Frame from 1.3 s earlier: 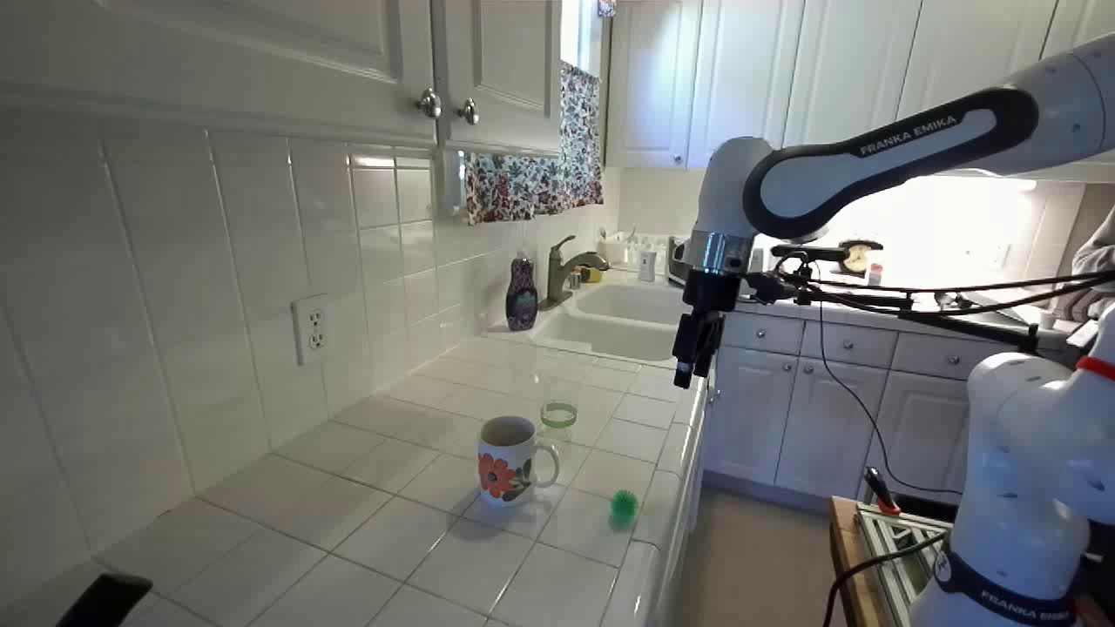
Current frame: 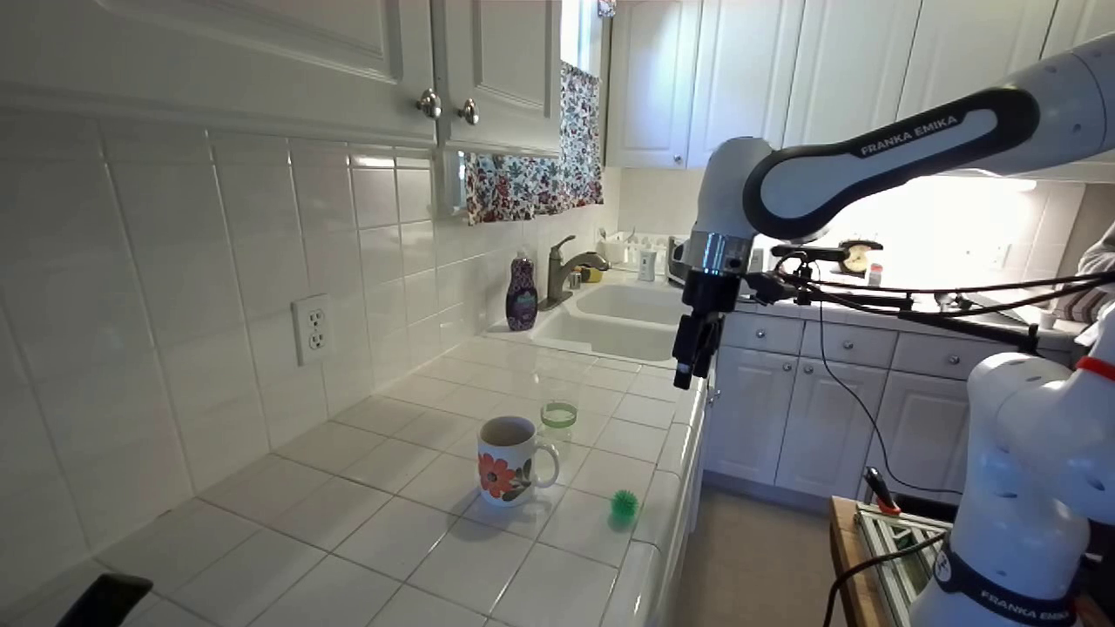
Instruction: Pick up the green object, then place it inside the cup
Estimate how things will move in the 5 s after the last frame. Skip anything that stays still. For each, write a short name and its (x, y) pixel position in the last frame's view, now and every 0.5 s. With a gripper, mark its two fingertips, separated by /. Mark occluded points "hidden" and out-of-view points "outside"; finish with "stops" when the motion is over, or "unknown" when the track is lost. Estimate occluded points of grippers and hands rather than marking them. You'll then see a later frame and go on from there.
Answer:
green spiky ball: (624, 505) (624, 505) (624, 505) (624, 505) (624, 505) (624, 505) (623, 505) (614, 502) (609, 505) (605, 502) (600, 500)
gripper: (698, 376)/(682, 387) (679, 397)/(675, 414) (654, 422)/(653, 440) (637, 443)/(635, 463) (621, 465)/(621, 481) (629, 487)/(631, 499) (632, 502)/(635, 515) (624, 507)/(626, 514) (623, 510)/(625, 516) (617, 500)/(624, 519) (606, 501)/(609, 509)

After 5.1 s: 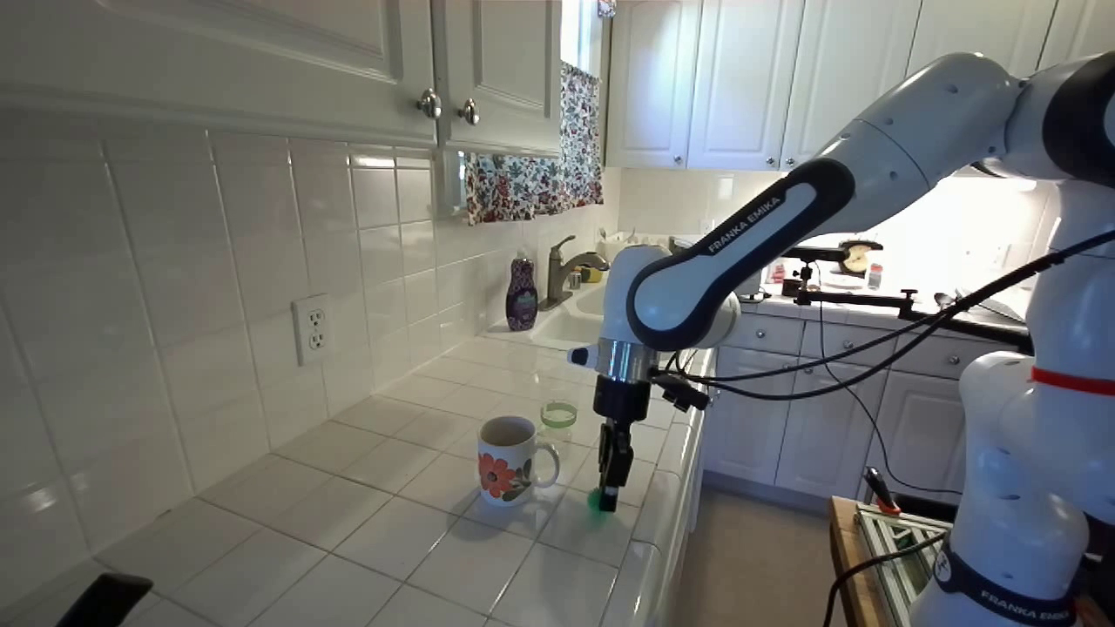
green spiky ball: (599, 500) (602, 492) (617, 444) (618, 396) (610, 369) (598, 353) (585, 337) (571, 347) (563, 354) (561, 374) (564, 416)
gripper: (605, 501)/(608, 509) (607, 492)/(610, 501) (622, 442)/(624, 451) (625, 391)/(626, 398) (624, 360)/(624, 366) (615, 336)/(615, 341) (592, 334)/(592, 339) (576, 350)/(575, 355) (570, 355)/(569, 360) (563, 355)/(562, 364) (558, 344)/(553, 361)

